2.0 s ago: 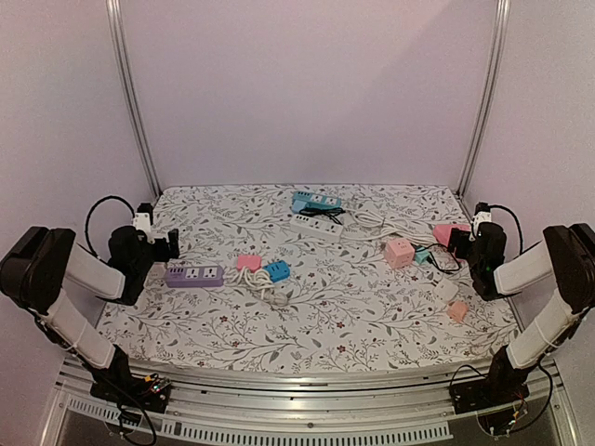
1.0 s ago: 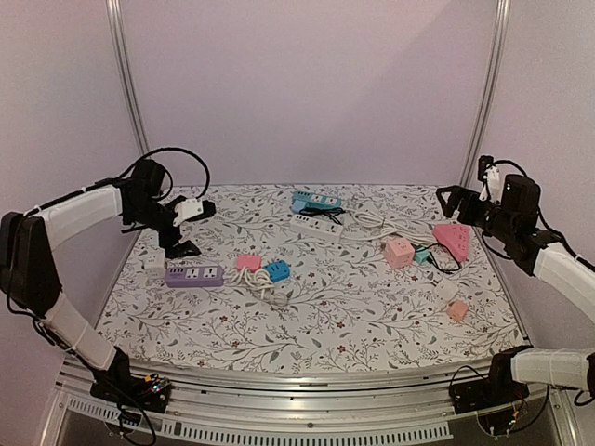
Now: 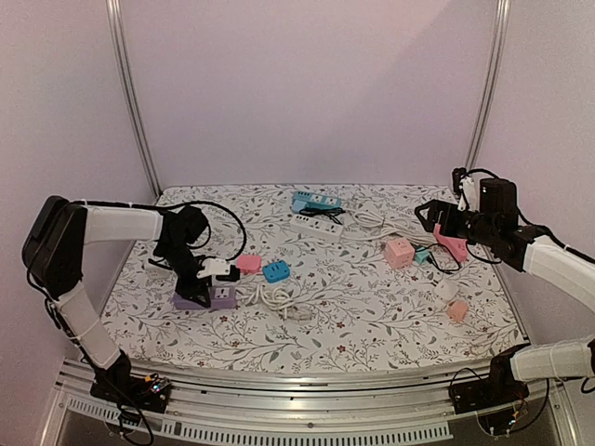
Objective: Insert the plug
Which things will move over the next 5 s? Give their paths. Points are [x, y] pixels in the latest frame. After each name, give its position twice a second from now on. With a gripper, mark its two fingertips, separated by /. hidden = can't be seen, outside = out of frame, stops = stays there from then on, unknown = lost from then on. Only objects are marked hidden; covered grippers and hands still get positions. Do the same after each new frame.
purple power strip: [205, 297] [234, 302] [260, 306] [270, 308] stops
white cube plug adapter: [155, 267] [155, 267] [155, 267] [155, 267] [155, 265] [154, 255] hidden [148, 204] [147, 204] [146, 207] hidden
robot's left gripper: [210, 292]/[209, 305] [272, 304]/[272, 319] [250, 261]/[251, 295] [163, 239]/[168, 268] [157, 249]/[159, 272] [169, 230]/[169, 230] [175, 217]/[182, 230] [142, 189]/[157, 200] [142, 196]/[150, 203] [139, 203]/[146, 210] [143, 209]/[151, 215]
robot's right gripper: [416, 210]/[443, 216] [409, 211]/[437, 219] [404, 219]/[433, 227] [396, 225]/[425, 233] [394, 227]/[423, 234] [378, 222]/[407, 227] [348, 211]/[376, 209] [347, 216]/[375, 214] [348, 223]/[377, 219] [346, 229]/[375, 223] [344, 230]/[373, 224]

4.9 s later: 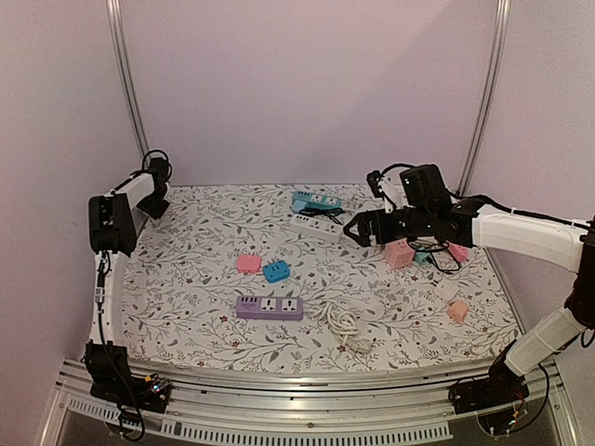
white cube plug adapter: hidden [148, 210] hidden hidden hidden hidden hidden [194, 268] [200, 257] stops
robot's left gripper: [143, 210]/[151, 216] [142, 205]/[150, 210] [141, 209]/[146, 212] [143, 206]/[146, 208] [144, 207]/[147, 209] [143, 210]/[146, 212] [161, 233]/[163, 235] [174, 262]/[191, 288] [183, 234]/[200, 256] [186, 237]/[205, 257] [190, 252]/[203, 265]

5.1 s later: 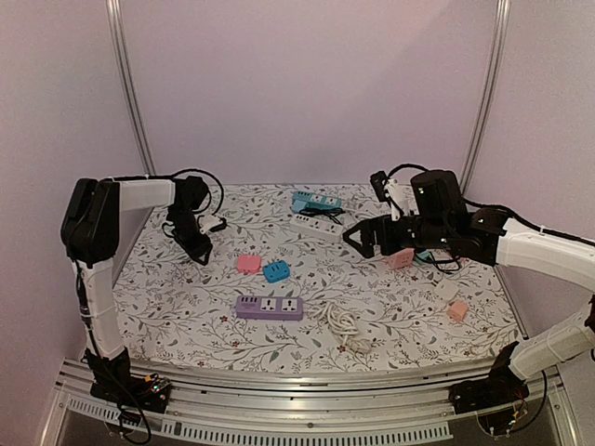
white cube plug adapter: [199, 254] [216, 251] [246, 255] [252, 266] [252, 265] [254, 264] [264, 265] [273, 265] [299, 261] [339, 252] [343, 247]
robot's left gripper: [192, 252]/[203, 263] [203, 232]/[213, 243] [249, 257]/[245, 280] [255, 264]/[246, 289] [253, 264]/[245, 290] [253, 261]/[246, 287] [250, 259]/[245, 283] [251, 243]/[247, 283] [235, 277]/[237, 312] [246, 292]/[246, 316] [248, 313]/[250, 336]
robot's right gripper: [344, 237]/[373, 228] [344, 232]/[372, 222] [293, 228]/[309, 202] [268, 278]/[271, 242] [254, 275]/[259, 244] [249, 276]/[255, 242] [250, 269]/[253, 248] [259, 265]/[268, 249] [306, 256]/[326, 251] [329, 251]/[350, 246] [333, 244]/[356, 240]

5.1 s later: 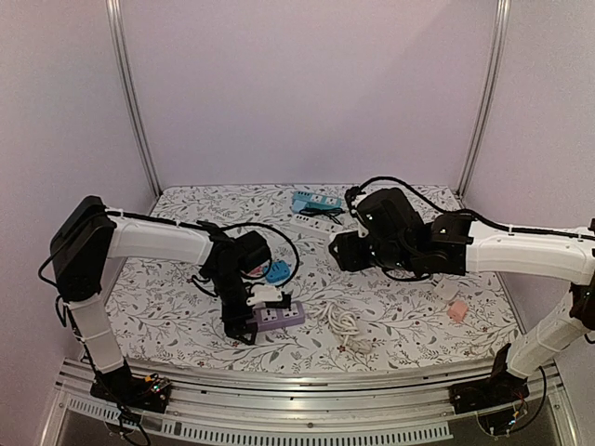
white cube plug adapter: [343, 245] hidden [291, 295] [289, 302] stops
robot's left gripper: [249, 316]/[252, 344] [218, 268]/[231, 293] [204, 256]/[224, 277] [203, 258]/[223, 279] [203, 258]/[223, 280] [203, 259]/[223, 280] [203, 259]/[223, 280] stops
robot's right gripper: [332, 247]/[355, 243] [297, 267]/[320, 263] [277, 293]/[300, 290] [277, 296]/[300, 292] [277, 297]/[301, 294] [281, 299]/[305, 295] [280, 297]/[304, 293] [280, 300]/[303, 295] [282, 303]/[305, 298] stops

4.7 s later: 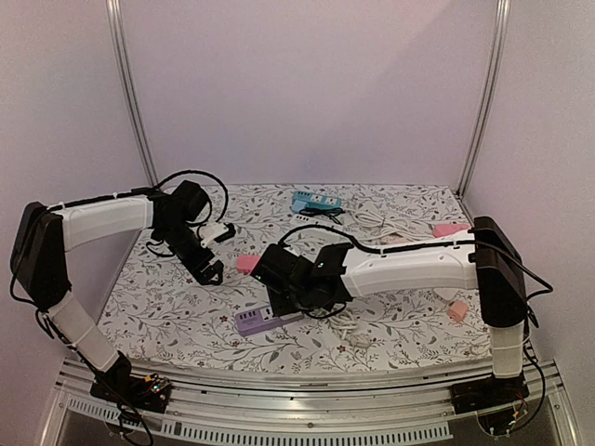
robot's left gripper: [200, 261]/[220, 283] [200, 261]/[220, 283] [200, 262]/[220, 284] [199, 263]/[219, 285] [199, 264]/[219, 286] [199, 264]/[219, 287] [206, 267]/[223, 292] [237, 284]/[243, 319] [239, 294]/[245, 329] [245, 299]/[251, 334] [245, 299]/[251, 334]
robot's right gripper: [281, 305]/[304, 299] [282, 306]/[304, 300] [281, 307]/[304, 301] [280, 306]/[302, 298] [278, 302]/[299, 294] [280, 302]/[311, 284] [287, 298]/[322, 277] [295, 279]/[313, 274] [294, 293]/[305, 292] [293, 297]/[306, 294] [291, 305]/[315, 296]

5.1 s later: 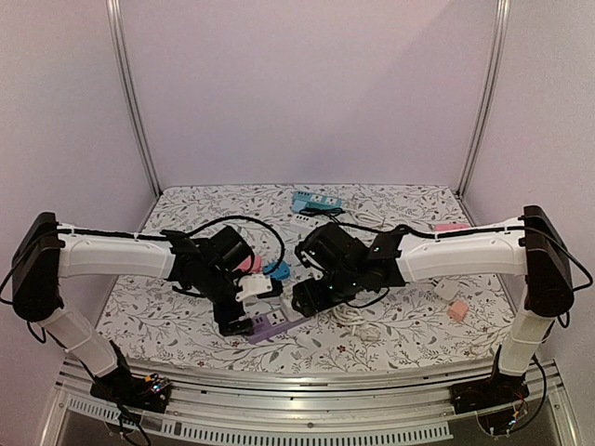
purple power strip: [277, 322] [276, 321] [276, 321] [276, 321] [277, 321] [275, 321] [269, 319] [265, 317] [260, 314] stops
white cube plug adapter: [297, 305] [296, 303] [296, 303] [296, 303] [297, 304] [294, 304] [288, 301] [284, 299] [277, 296] stops
robot's left gripper: [246, 300]/[252, 335] [252, 305]/[259, 340] [244, 296]/[255, 328] [234, 306]/[245, 335] [234, 306]/[246, 335] [234, 304]/[246, 333] [234, 300]/[246, 329] [224, 292]/[239, 317] stops
robot's right gripper: [295, 304]/[320, 295] [331, 271]/[361, 265] [295, 270]/[335, 261] [279, 294]/[317, 279] [287, 302]/[308, 293] [290, 309]/[311, 300] [283, 308]/[303, 298] [278, 307]/[297, 295] [271, 303]/[289, 290] [269, 300]/[293, 283] [266, 305]/[298, 283]

